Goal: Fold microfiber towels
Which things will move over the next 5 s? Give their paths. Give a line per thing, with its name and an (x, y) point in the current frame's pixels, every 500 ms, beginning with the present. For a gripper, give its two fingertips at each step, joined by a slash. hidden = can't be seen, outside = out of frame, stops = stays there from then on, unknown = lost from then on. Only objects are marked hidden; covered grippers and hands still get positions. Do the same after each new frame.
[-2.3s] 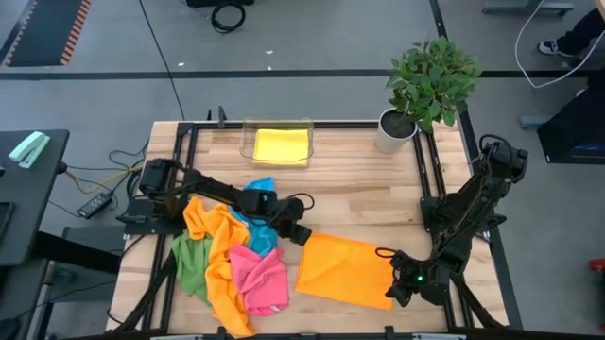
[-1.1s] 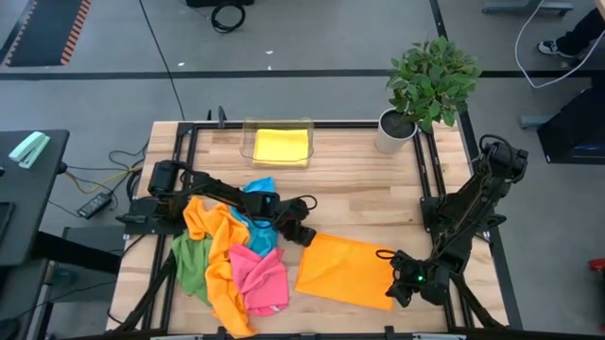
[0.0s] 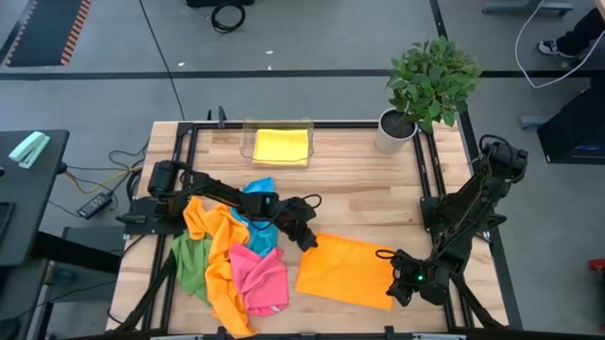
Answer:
orange microfiber towel: (347, 270) (347, 269) (343, 266) (343, 266) (343, 266) (345, 254) (345, 254) (345, 254) (349, 245) (352, 237) (352, 236)
robot's left gripper: (317, 245)/(317, 245) (312, 238)/(312, 239) (301, 229)/(302, 230) (305, 226)/(306, 229) (309, 236)/(309, 237) (310, 222)/(311, 222) (309, 224)/(309, 225) (303, 250)/(303, 255) (302, 256)/(302, 258) (319, 255)/(319, 257) (324, 227)/(325, 227)
robot's right gripper: (387, 294)/(390, 290) (388, 294)/(391, 290) (382, 285)/(386, 280) (380, 268)/(381, 266) (385, 255)/(385, 255) (389, 241)/(389, 241) (377, 246)/(377, 246) (376, 272)/(377, 272) (381, 262)/(382, 261) (386, 224)/(386, 223) (397, 250)/(397, 250)

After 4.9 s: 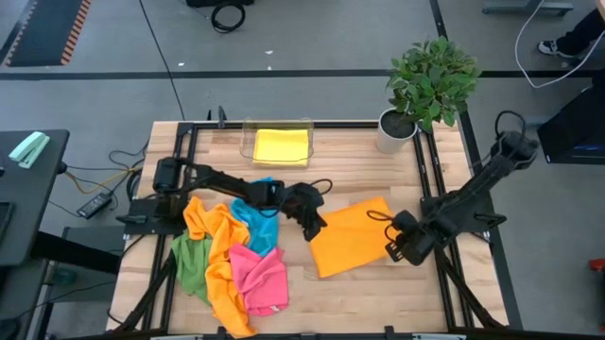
orange microfiber towel: (352, 236) (352, 236) (352, 237) (352, 237) (349, 236) (346, 235) (343, 235) (337, 238) (333, 241) stops
robot's left gripper: (326, 226)/(327, 226) (318, 232)/(318, 233) (317, 236)/(318, 237) (317, 236)/(318, 237) (314, 266)/(314, 266) (316, 239)/(316, 239) (305, 256)/(305, 256) (313, 248)/(313, 248) (310, 247)/(310, 247) (305, 252)/(305, 253) (299, 269)/(292, 275)
robot's right gripper: (396, 245)/(397, 244) (401, 255)/(401, 254) (396, 249)/(396, 249) (399, 255)/(399, 254) (392, 250)/(393, 250) (378, 226)/(378, 226) (352, 200)/(352, 200) (354, 240)/(354, 240) (352, 263)/(352, 263) (353, 277)/(353, 277) (347, 296)/(347, 295)

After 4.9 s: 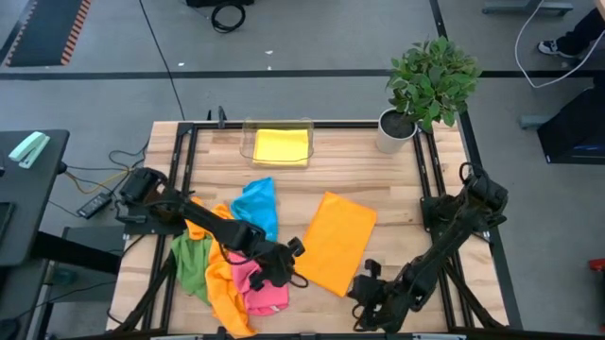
orange microfiber towel: (334, 243) (334, 243) (334, 243) (334, 243) (334, 245) (333, 253) (323, 267) (320, 263) stops
robot's left gripper: (297, 271)/(292, 276) (297, 269)/(288, 275) (298, 262)/(290, 268) (296, 265)/(290, 269) (293, 268)/(290, 270) (296, 273)/(296, 273) (300, 269)/(300, 270) (304, 258)/(304, 258) (304, 258)/(304, 259) (305, 254)/(305, 255) (304, 253)/(304, 254)
robot's right gripper: (348, 295)/(348, 295) (347, 302)/(347, 295) (346, 306)/(345, 295) (343, 301)/(342, 288) (344, 296)/(343, 291) (349, 303)/(349, 300) (354, 280)/(356, 278) (351, 291)/(352, 287) (339, 318)/(340, 299) (334, 311)/(336, 293) (333, 307)/(337, 293)

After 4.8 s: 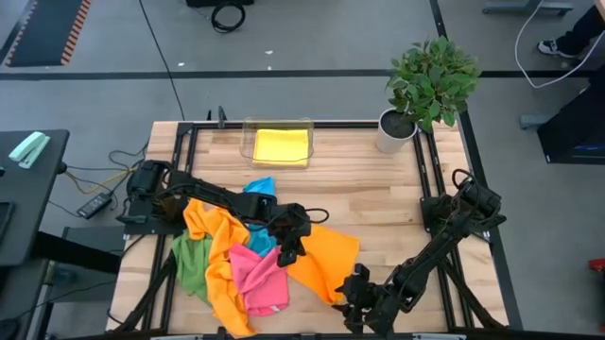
orange microfiber towel: (320, 262) (320, 261) (321, 260) (322, 259) (325, 256) (327, 253) stops
robot's left gripper: (305, 254)/(305, 255) (303, 251)/(303, 252) (302, 251)/(302, 252) (302, 251)/(302, 252) (303, 249)/(303, 250) (304, 235)/(304, 236) (304, 231)/(304, 232) (304, 225)/(305, 228) (306, 231)/(307, 232) stops
robot's right gripper: (333, 307)/(336, 291) (334, 306)/(338, 293) (337, 294)/(343, 283) (339, 286)/(344, 279) (351, 272)/(351, 272) (356, 250)/(356, 250) (353, 245)/(354, 244) (357, 237)/(363, 229) (359, 241)/(360, 240) (354, 238)/(361, 233) (353, 239)/(357, 236)

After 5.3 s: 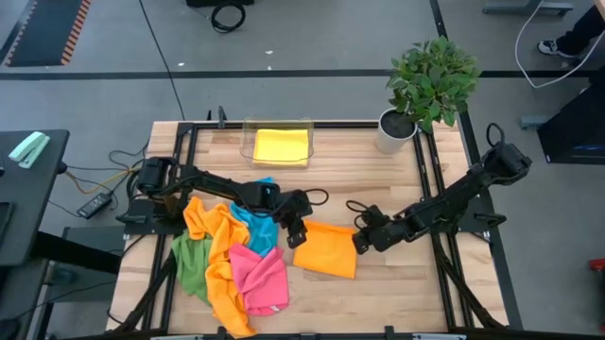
orange microfiber towel: (327, 248) (331, 244) (335, 239) (337, 234) stops
robot's left gripper: (306, 230)/(307, 231) (305, 230)/(305, 231) (313, 229)/(314, 230) (326, 220)/(326, 220) (323, 206)/(323, 206) (300, 222)/(305, 226) (281, 238)/(292, 248) (292, 227)/(302, 228) (305, 231)/(315, 234) (307, 227)/(317, 230) (307, 226)/(310, 227)
robot's right gripper: (353, 236)/(354, 236) (356, 229)/(356, 229) (357, 216)/(357, 216) (357, 213)/(358, 212) (361, 202)/(365, 201) (361, 218)/(372, 214) (365, 232)/(376, 224) (365, 230)/(375, 222) (360, 222)/(370, 215) (355, 219)/(363, 213) (355, 217)/(358, 214)

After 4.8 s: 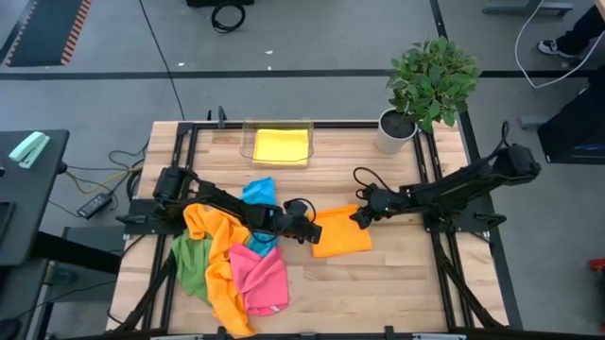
orange microfiber towel: (338, 231) (337, 230) (335, 223) (318, 184) (285, 148) (280, 141) stops
robot's left gripper: (307, 227)/(314, 229) (315, 228)/(315, 229) (313, 224)/(313, 224) (301, 182)/(301, 182) (266, 138)/(267, 138) (256, 136)/(257, 137) (262, 139)/(262, 139) (261, 137)/(263, 138) (250, 127)/(257, 131) (227, 176)/(233, 184) (215, 227)/(223, 234)
robot's right gripper: (351, 219)/(359, 214) (356, 215)/(357, 215) (350, 212)/(350, 212) (332, 165)/(333, 165) (298, 138)/(298, 138) (293, 133)/(293, 133) (300, 130)/(300, 130) (299, 129)/(304, 127) (306, 121)/(315, 116) (325, 183)/(330, 172) (335, 214)/(338, 205)

